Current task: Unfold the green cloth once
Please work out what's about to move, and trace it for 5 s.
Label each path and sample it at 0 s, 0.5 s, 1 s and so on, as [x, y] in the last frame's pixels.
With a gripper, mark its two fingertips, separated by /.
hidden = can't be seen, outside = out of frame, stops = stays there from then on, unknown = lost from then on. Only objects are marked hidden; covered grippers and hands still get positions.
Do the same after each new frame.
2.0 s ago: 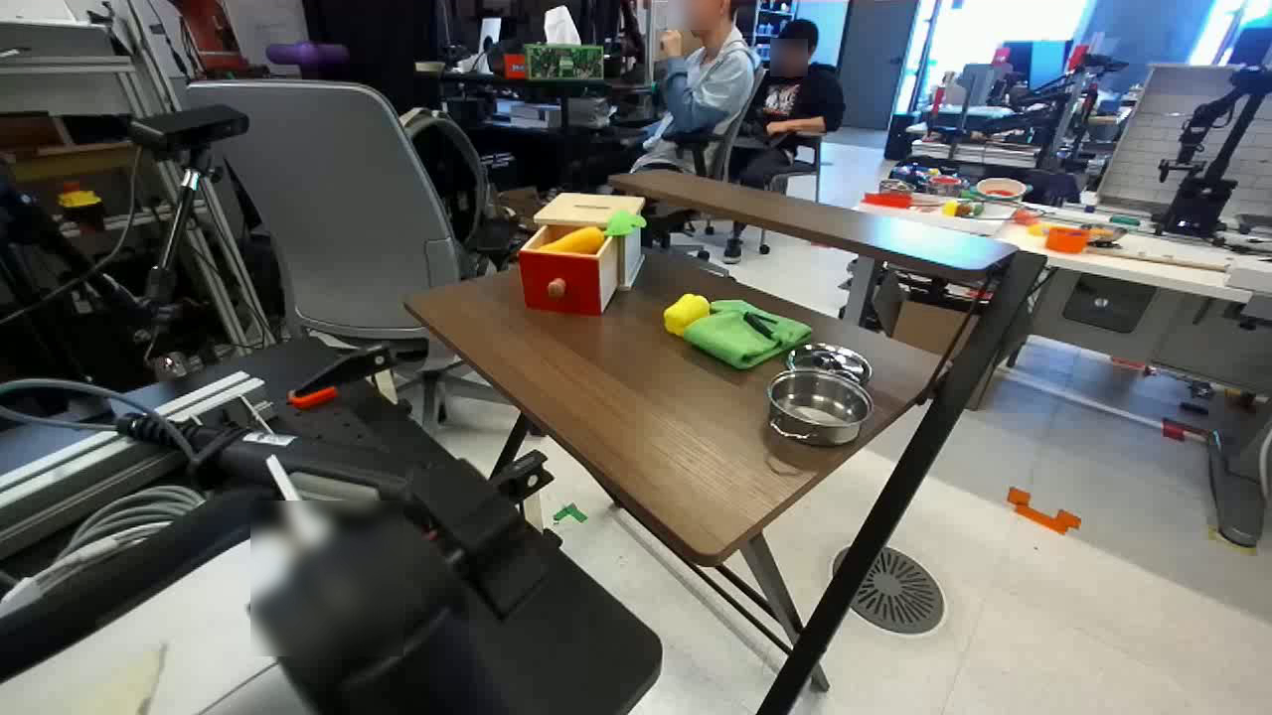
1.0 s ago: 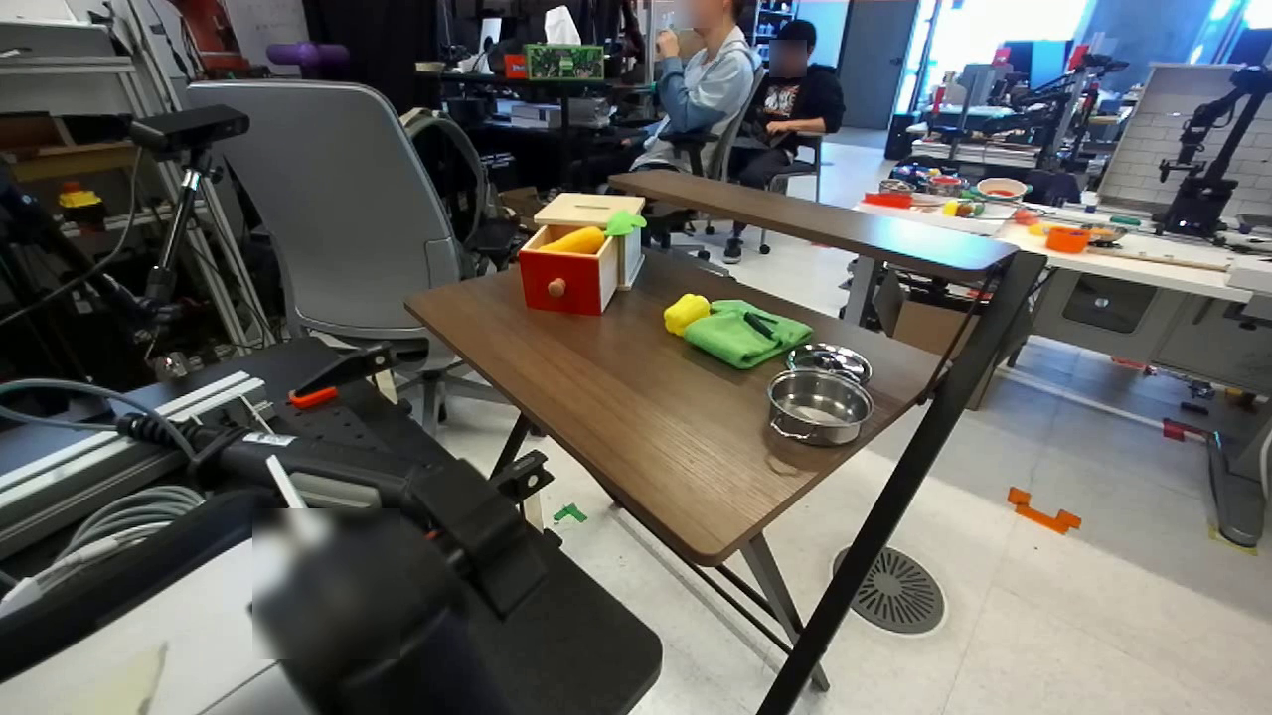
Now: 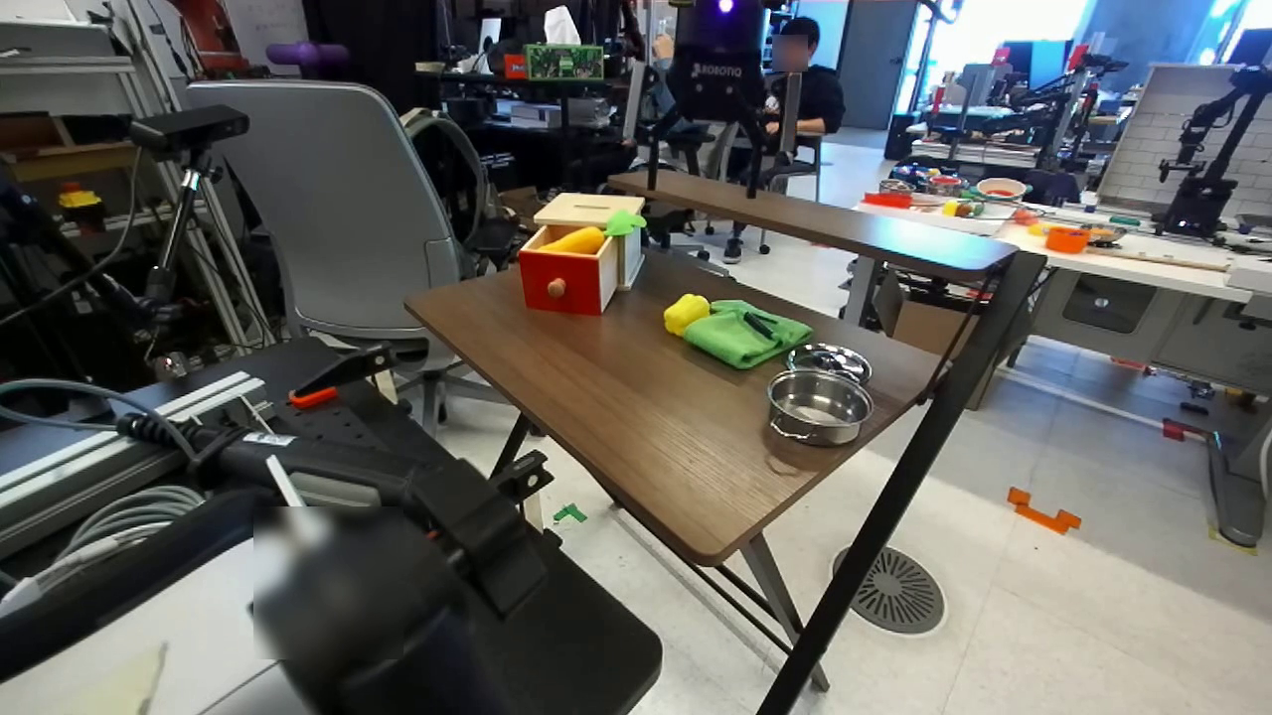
gripper: [749, 198]/[659, 190] [766, 221]/[678, 219] [757, 262]/[672, 258] [766, 294]/[686, 292] [786, 293]/[715, 299] [772, 305]/[710, 312] [774, 314]/[716, 322] [771, 320]/[729, 326] [761, 332]/[745, 335] [781, 319]/[738, 327] [764, 334]/[754, 335]

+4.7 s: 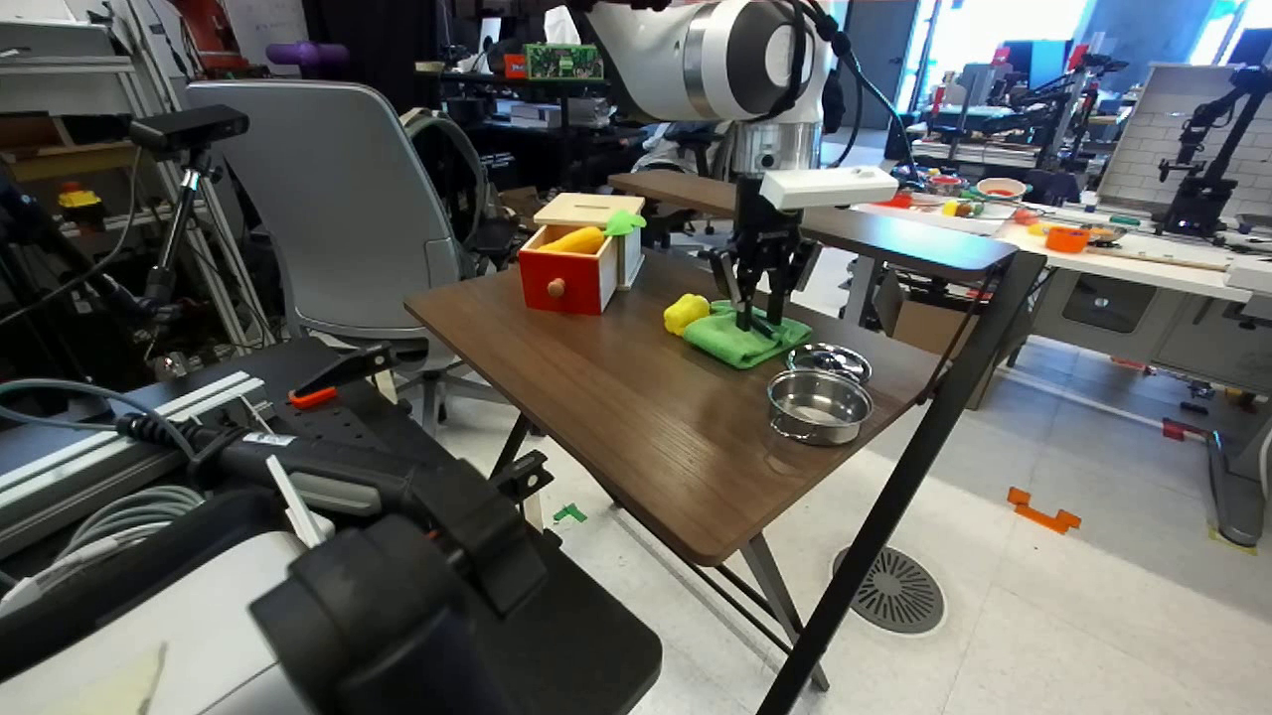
green cloth: [745, 334] [745, 334] [746, 334] [747, 335] [747, 336] [742, 328] [736, 319] [730, 312] [701, 319] [663, 338] [636, 355]
yellow toy: [686, 314] [686, 314] [686, 314] [686, 314] [686, 314] [686, 314] [686, 314] [685, 313] [671, 304] [651, 307] [640, 310]
gripper: [774, 325]/[745, 330] [760, 339]/[759, 339] [772, 342]/[750, 345] [788, 336]/[737, 343] [772, 350]/[752, 352] [761, 352]/[759, 352] [763, 338]/[762, 338] [724, 274]/[723, 274] [652, 284]/[650, 283] [584, 332]/[582, 331] [556, 387]/[542, 378]

